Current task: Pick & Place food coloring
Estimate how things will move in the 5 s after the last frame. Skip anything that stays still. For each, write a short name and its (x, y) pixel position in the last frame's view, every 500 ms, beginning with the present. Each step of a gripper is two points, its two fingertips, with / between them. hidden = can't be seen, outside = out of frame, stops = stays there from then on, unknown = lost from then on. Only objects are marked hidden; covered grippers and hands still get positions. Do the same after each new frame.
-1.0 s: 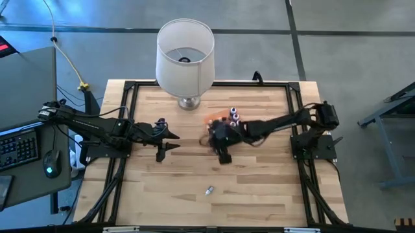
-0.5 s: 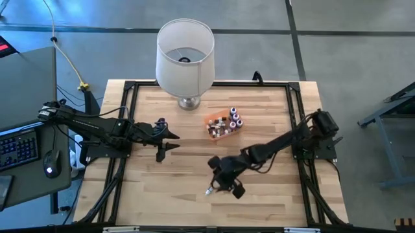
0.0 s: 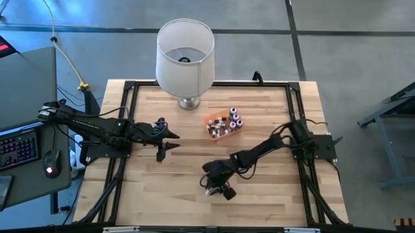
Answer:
small food coloring bottle with white cap: (209, 190) (210, 187) (208, 161) hidden (210, 123) stops
robot's left gripper: (180, 138)/(181, 145) (180, 138)/(180, 145) (180, 138)/(180, 145) (180, 138)/(180, 145) (180, 135)/(181, 143) (160, 121)/(162, 128) (158, 125)/(159, 132) (163, 130)/(164, 137) (163, 131)/(163, 138) stops
robot's right gripper: (211, 195)/(207, 189) (211, 192)/(208, 189) (205, 171)/(203, 167) (214, 125)/(214, 122) (212, 126)/(212, 121) (241, 123)/(242, 117) (253, 126)/(254, 120) (260, 128)/(261, 122) (263, 134)/(263, 128) (261, 136)/(261, 130) (261, 137)/(261, 131)

